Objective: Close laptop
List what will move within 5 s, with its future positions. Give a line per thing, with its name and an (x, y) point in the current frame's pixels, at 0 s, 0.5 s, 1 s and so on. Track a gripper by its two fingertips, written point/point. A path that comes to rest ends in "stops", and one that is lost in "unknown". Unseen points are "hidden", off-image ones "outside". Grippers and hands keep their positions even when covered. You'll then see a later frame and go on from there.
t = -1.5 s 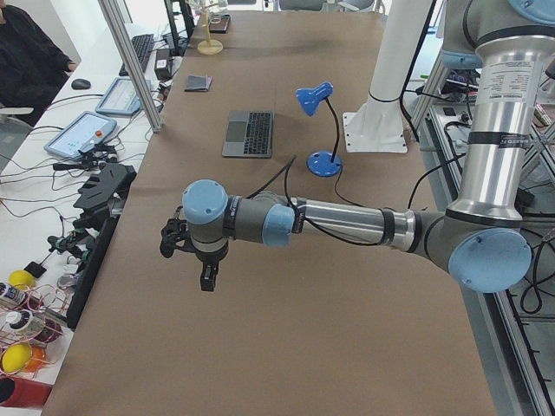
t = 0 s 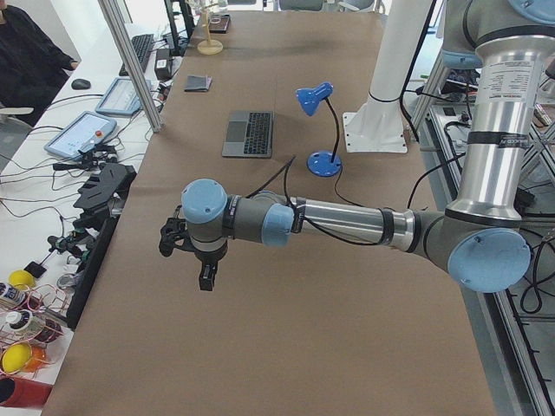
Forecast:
robot's left gripper: (210, 284)/(217, 252) (202, 271)/(210, 241) (186, 232)/(193, 204) (202, 174)/(203, 149) (230, 134)/(227, 111) (245, 112)/(243, 105) (260, 104)/(260, 104) (271, 103)/(271, 103) (280, 106)/(280, 106) (284, 109)/(284, 109) (285, 110)/(285, 110)
robot's right gripper: (267, 8)/(267, 2) (260, 7)/(259, 0) (248, 10)/(248, 4) (243, 23)/(245, 18) (251, 33)/(254, 31) (266, 40)/(266, 40) (281, 48)/(281, 48) (292, 62)/(292, 62) (293, 67)/(293, 67) (293, 71)/(293, 71) (287, 77)/(287, 77)

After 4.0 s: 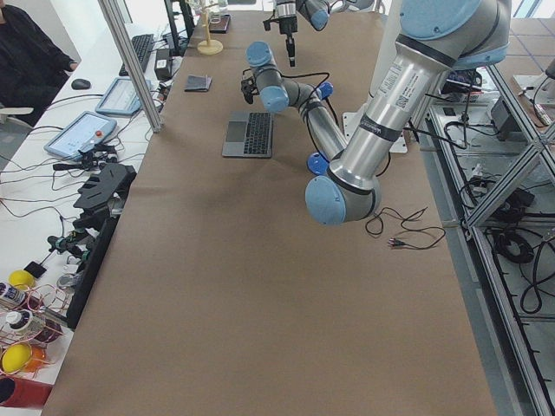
robot's left gripper: (280, 106)/(280, 106) (284, 109)/(284, 109) (285, 111)/(285, 111) (285, 112)/(285, 112) (280, 113)/(280, 113) (275, 115)/(275, 115) (269, 115)/(269, 115) (262, 115)/(262, 115) (247, 121)/(247, 121) (238, 127)/(238, 127) (230, 138)/(230, 138)
robot's right gripper: (293, 67)/(293, 67) (292, 72)/(292, 72) (287, 77)/(287, 77) (280, 83)/(280, 83) (278, 84)/(278, 84) (274, 84)/(274, 84) (264, 90)/(264, 90) (254, 92)/(254, 92) (244, 100)/(244, 100) (235, 109)/(235, 109) (235, 114)/(235, 114)

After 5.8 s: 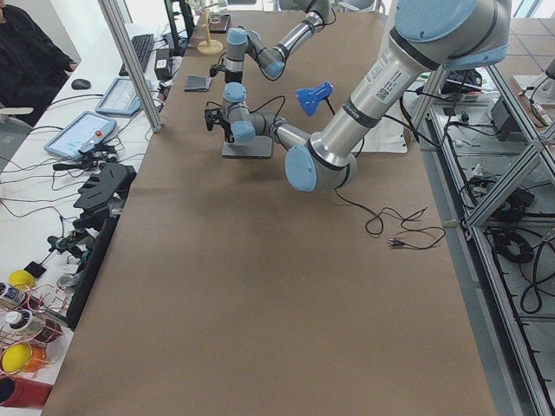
robot's left gripper: (228, 140)/(228, 140) (221, 125)/(221, 125) (214, 132)/(212, 121) (210, 161)/(209, 142) (206, 213)/(209, 189) (208, 252)/(213, 225) (219, 271)/(224, 242) (229, 284)/(232, 255) (236, 293)/(237, 263) stops
robot's right gripper: (231, 110)/(231, 110) (222, 88)/(224, 86) (223, 53)/(228, 47) (237, 34)/(239, 26) (255, 20)/(254, 13) (261, 15)/(259, 8) (263, 15)/(261, 7) stops

